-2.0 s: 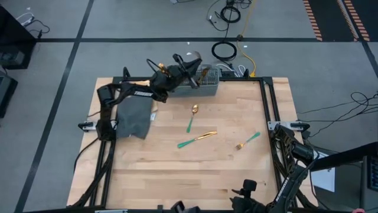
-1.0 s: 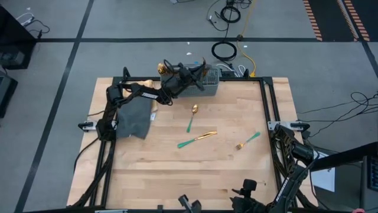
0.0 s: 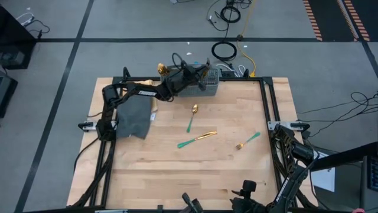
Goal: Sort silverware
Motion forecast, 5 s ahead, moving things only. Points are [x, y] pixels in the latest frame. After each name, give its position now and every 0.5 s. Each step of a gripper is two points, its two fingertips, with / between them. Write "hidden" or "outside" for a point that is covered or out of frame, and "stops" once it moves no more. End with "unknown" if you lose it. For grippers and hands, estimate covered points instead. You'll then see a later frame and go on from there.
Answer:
robot's left gripper: [206, 66]/[206, 66] [199, 68]/[200, 68] [199, 69]/[200, 69] [200, 72]/[201, 73] [200, 73]/[202, 76] [193, 67]/[197, 73] [179, 95]/[182, 101] [185, 103]/[189, 107] [188, 109]/[192, 113] [191, 113]/[195, 117] [192, 114]/[196, 118]

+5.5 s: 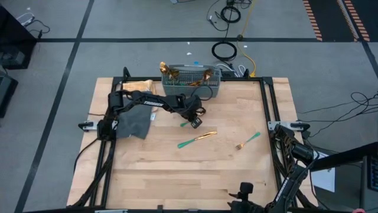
gold spoon with green handle: [193, 119] [200, 119] [191, 89] [183, 82] [174, 78] [166, 74] stops
robot's left gripper: [194, 120]/[194, 120] [201, 117]/[201, 117] [199, 84]/[199, 84] [161, 74]/[161, 74] [163, 72]/[163, 72] [168, 74]/[168, 74] [169, 77]/[169, 77] [169, 78]/[171, 79] [163, 71]/[166, 74] [162, 88]/[162, 92] [166, 108]/[164, 112]
robot's right gripper: [227, 202]/[229, 195] [227, 203]/[229, 196] [227, 202]/[228, 195] [224, 199]/[226, 192] [220, 194]/[222, 188] [219, 193]/[221, 186] [219, 193]/[221, 187] [219, 194]/[221, 187] [219, 176]/[222, 170] [221, 123]/[225, 116] [246, 139]/[249, 133]

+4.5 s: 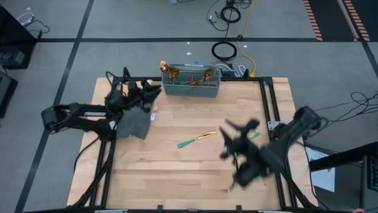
gold knife with green handle: [197, 139] [197, 139] [197, 139] [197, 139] [199, 141] [198, 142] [201, 138] [208, 129] [214, 111] [209, 85] [209, 71]
robot's left gripper: [162, 85]/[162, 90] [166, 107]/[164, 112] [167, 114]/[165, 118] [167, 120]/[164, 125] [168, 120]/[166, 124] stops
robot's right gripper: [220, 125]/[225, 119] [246, 138]/[248, 132] [219, 146]/[220, 140] [197, 141]/[195, 136] [198, 142]/[196, 137] [198, 142]/[198, 142] [200, 138]/[200, 138] [209, 129]/[209, 129] [213, 113]/[213, 113] [208, 82]/[208, 82] [211, 70]/[211, 70]

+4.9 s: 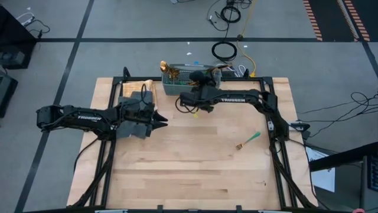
gold knife with green handle: [211, 71] [201, 73] [199, 74] [198, 76] hidden [194, 82] stops
robot's right gripper: [210, 70]/[210, 70] [201, 71]/[201, 71] [199, 70]/[199, 70] [199, 73]/[197, 72] [197, 71]/[192, 68] [209, 79]/[211, 74] [240, 135]/[242, 129] [251, 146]/[252, 140] [246, 147]/[247, 141] [243, 144]/[243, 141] [233, 141]/[233, 141]

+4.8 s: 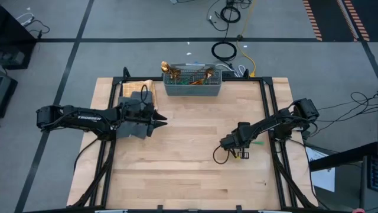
gold fork with green handle: [249, 142] [231, 136] [216, 131] hidden hidden [236, 159] [237, 160] [237, 160] [237, 160] stops
robot's right gripper: [241, 141]/[241, 141] [221, 140]/[221, 140] [208, 123]/[208, 123] [202, 85]/[202, 85] [212, 65]/[212, 65] [214, 99]/[215, 99] [233, 145]/[236, 139] [237, 156]/[240, 150] [240, 160]/[241, 154] [241, 161]/[242, 155] [242, 163]/[243, 154]

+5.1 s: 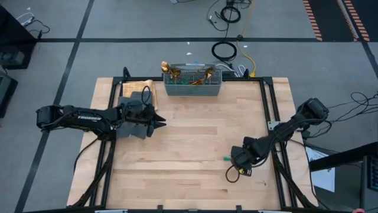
gold fork with green handle: [240, 159] [240, 159] [230, 150] [229, 114] [227, 83] [224, 72] [220, 76] [213, 77] [209, 77] stops
robot's right gripper: [242, 164]/[243, 155] [244, 163]/[244, 160] [233, 152]/[233, 152] [226, 113]/[226, 113] [230, 71]/[230, 71] [230, 67]/[230, 67] [223, 74]/[223, 74] [219, 76]/[219, 76] [208, 78]/[208, 78] [210, 79]/[207, 77] [211, 77]/[208, 73]

